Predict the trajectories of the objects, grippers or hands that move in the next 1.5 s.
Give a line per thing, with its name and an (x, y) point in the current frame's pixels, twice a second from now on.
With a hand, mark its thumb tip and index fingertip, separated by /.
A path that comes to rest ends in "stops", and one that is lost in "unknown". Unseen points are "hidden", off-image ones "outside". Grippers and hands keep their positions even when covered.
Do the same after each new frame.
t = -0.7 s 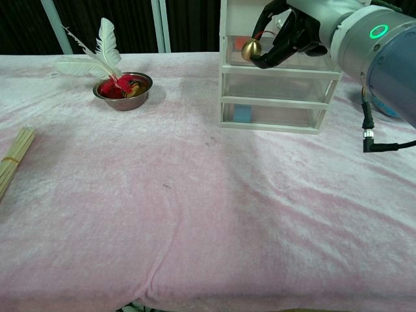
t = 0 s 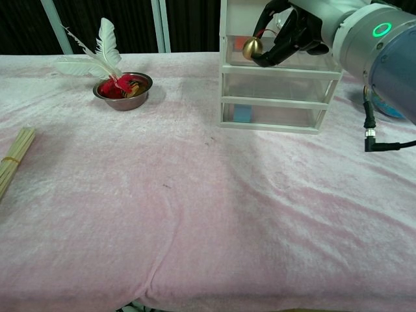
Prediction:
gold bell on red string: (253, 48) (253, 48) (275, 79) (280, 101)
black robot hand: (254, 56)/(255, 36) (253, 56)/(255, 36) (254, 63)/(257, 20) (285, 75)/(288, 5)

